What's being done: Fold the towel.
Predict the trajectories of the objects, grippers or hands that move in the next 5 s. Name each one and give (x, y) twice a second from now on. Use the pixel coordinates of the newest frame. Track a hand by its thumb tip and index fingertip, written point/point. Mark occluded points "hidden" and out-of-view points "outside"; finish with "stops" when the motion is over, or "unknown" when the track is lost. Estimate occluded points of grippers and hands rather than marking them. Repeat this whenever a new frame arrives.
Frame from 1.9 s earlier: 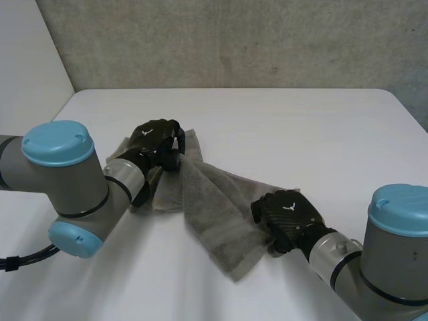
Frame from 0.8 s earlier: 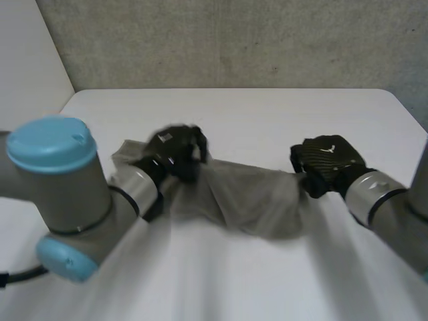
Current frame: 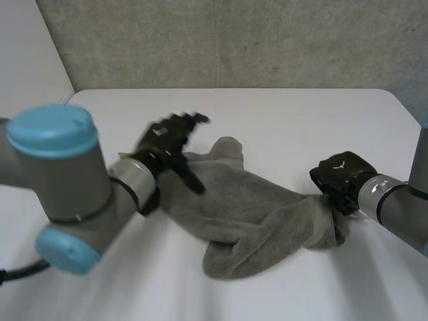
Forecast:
grey towel: (239, 211) (241, 211) (241, 211) (241, 211) (241, 211) (241, 211) (238, 207) (234, 201) (234, 136) (213, 70) (216, 136)
left robot hand: (201, 191)/(208, 120) (174, 173)/(185, 135) (160, 181)/(172, 152) (157, 178)/(168, 159) (150, 174)/(161, 153) (134, 174)/(147, 148) (126, 163)/(136, 142) (121, 147)/(128, 133) (92, 104)/(102, 83) (101, 29)/(107, 9) (109, 125)/(117, 105)
right robot hand: (340, 210)/(324, 193) (329, 218)/(312, 200) (325, 222)/(308, 204) (324, 223)/(307, 204) (324, 224)/(307, 205) (324, 224)/(307, 205) (328, 211)/(313, 192) (334, 194)/(320, 176) (377, 114)/(358, 90) (341, 45)/(330, 20) (328, 163)/(316, 145)

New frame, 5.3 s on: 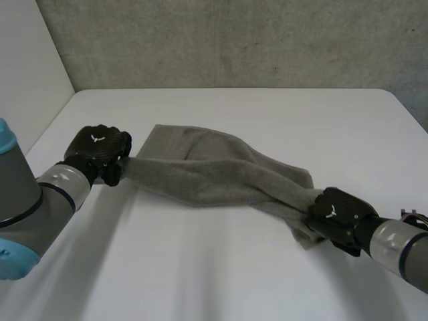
grey towel: (217, 175) (231, 187) (216, 139) (202, 90) (201, 81) (237, 171) (235, 171) (235, 171) (225, 106) (218, 63) (228, 150)
left robot hand: (114, 182)/(123, 163) (109, 176)/(118, 155) (98, 117)/(106, 99) (87, 58)/(93, 43) (86, 52)/(92, 37) (110, 179)/(119, 159) (103, 168)/(112, 145) (102, 168)/(111, 144) outside outside (104, 157)/(116, 133)
right robot hand: (320, 233)/(308, 219) (359, 233)/(298, 178) (347, 167)/(303, 120) (335, 102)/(308, 61) (317, 89)/(303, 59) (296, 206)/(279, 187) (322, 182)/(300, 137) (317, 195)/(303, 175) (357, 102)/(348, 89) (385, 44)/(379, 33) (351, 172)/(334, 149)

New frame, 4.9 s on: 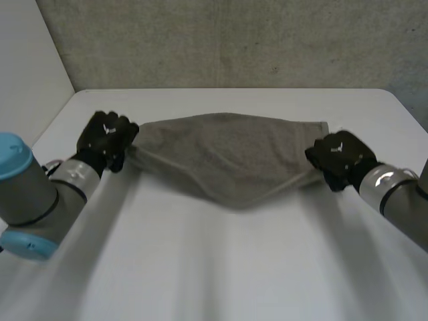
grey towel: (227, 155) (231, 128) (229, 140) (226, 151) (226, 163) (234, 176) (242, 189) (245, 194) (246, 195) (246, 193) (249, 192)
left robot hand: (117, 169)/(128, 147) (52, 112)/(66, 79) (72, 136)/(86, 107) (93, 160)/(106, 136) (110, 178)/(123, 157) (114, 171)/(126, 150) (118, 164)/(130, 143) (120, 175)/(136, 132) (118, 187)/(136, 132) (118, 192)/(137, 136) (120, 191)/(139, 134)
right robot hand: (333, 187)/(316, 167) (423, 110)/(405, 76) (396, 142)/(377, 112) (368, 174)/(348, 149) (348, 198)/(327, 177) (354, 191)/(335, 170) (361, 184)/(343, 164) (368, 190)/(346, 144) (374, 216)/(347, 166) (387, 223)/(368, 192) (397, 216)/(381, 192)

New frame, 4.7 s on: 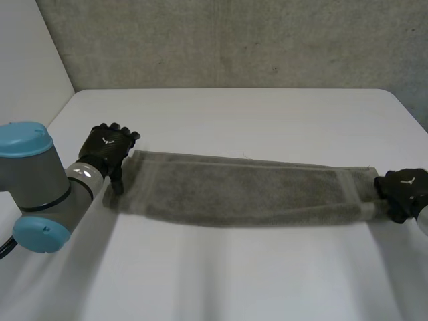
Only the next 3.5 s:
grey towel: (246, 191) (250, 193) (271, 194) (291, 195) (237, 199) (238, 199) (225, 196) (214, 198)
left robot hand: (119, 193)/(138, 136) (120, 190)/(139, 132) (119, 180)/(136, 121) (118, 171)/(134, 110) (138, 168)/(154, 105) (172, 184)/(196, 120) (163, 173)/(182, 106) (145, 156)/(156, 87)
right robot hand: (395, 218)/(381, 195) (398, 215)/(381, 190) (410, 175)/(394, 151) (421, 134)/(408, 112) (183, 205)/(170, 185) (276, 227)/(260, 202) (242, 217)/(228, 192) (198, 212)/(166, 171)

